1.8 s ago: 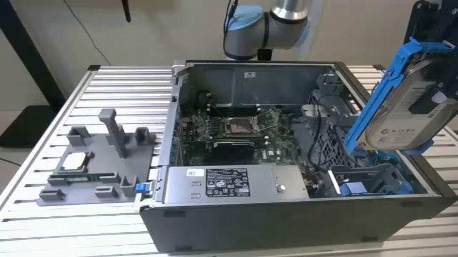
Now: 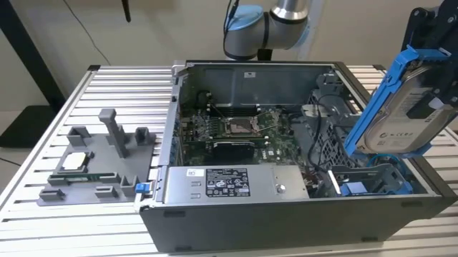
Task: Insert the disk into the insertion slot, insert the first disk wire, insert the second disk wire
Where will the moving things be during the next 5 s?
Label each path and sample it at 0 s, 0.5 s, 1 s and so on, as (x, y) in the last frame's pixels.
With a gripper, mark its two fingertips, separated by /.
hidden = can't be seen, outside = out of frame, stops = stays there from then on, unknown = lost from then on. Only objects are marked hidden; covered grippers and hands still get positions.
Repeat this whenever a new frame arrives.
hard disk in blue caddy: (407, 106) (407, 107) (408, 109) (408, 110) (408, 111) (407, 112) (405, 114) (403, 118) (402, 122) (400, 126) (398, 129)
gripper: (409, 111)/(409, 111) (409, 113)/(409, 113) (409, 114)/(409, 114) (409, 114)/(409, 114) (408, 116)/(408, 116) (407, 117)/(407, 117) (406, 118)/(406, 118) (405, 121)/(405, 121) (403, 124)/(403, 124) (401, 129)/(401, 129) (398, 132)/(398, 132)

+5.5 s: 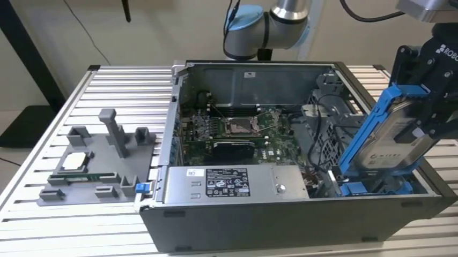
hard disk in blue caddy: (396, 133) (393, 136) (391, 140) (390, 141) (389, 143) (389, 144) (388, 145) (387, 146) (385, 149) (383, 152) (380, 155)
gripper: (396, 135)/(396, 135) (393, 139)/(393, 139) (390, 141)/(390, 141) (388, 143)/(388, 143) (387, 143)/(387, 143) (387, 144)/(387, 144) (386, 145)/(386, 145) (385, 146)/(385, 146) (384, 148)/(384, 148) (381, 151)/(381, 151) (377, 155)/(377, 155)

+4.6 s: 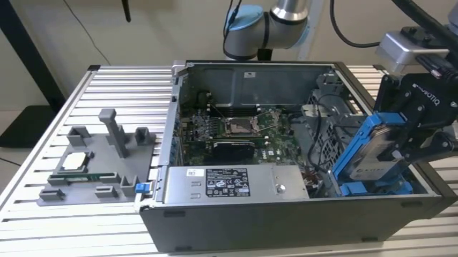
hard disk in blue caddy: (382, 153) (380, 156) (378, 159) (370, 169) (355, 189) (352, 193) stops
gripper: (380, 152)/(380, 152) (377, 156)/(377, 156) (374, 159)/(374, 159) (366, 134)/(394, 179) (368, 129)/(398, 174) (372, 122)/(404, 167) (368, 115)/(397, 158) (364, 109)/(392, 150) (363, 107)/(390, 146) stops

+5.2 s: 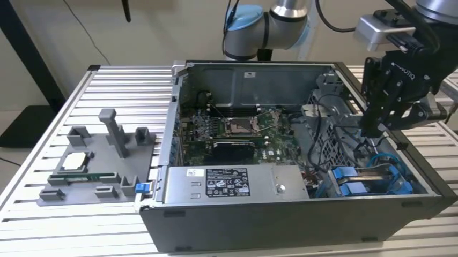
gripper: (359, 107)/(388, 145) (359, 107)/(390, 146) (359, 107)/(390, 146) (358, 107)/(389, 146) (369, 131)/(369, 131) (369, 131)/(369, 131) (368, 132)/(368, 132) (371, 134)/(371, 134) (375, 136)/(375, 136) (377, 139)/(377, 139) (378, 141)/(378, 141)

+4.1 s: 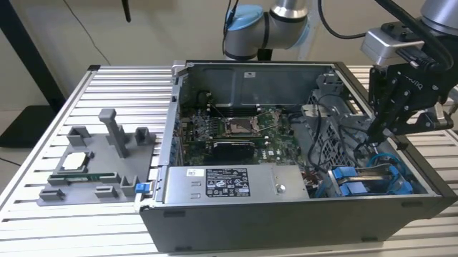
gripper: (375, 137)/(375, 137) (377, 139)/(377, 139) (379, 142)/(379, 142) (380, 145)/(380, 145) (382, 148)/(382, 148) (383, 150)/(383, 150) (383, 153)/(383, 153) (384, 155)/(384, 155) (382, 155)/(382, 155) stops

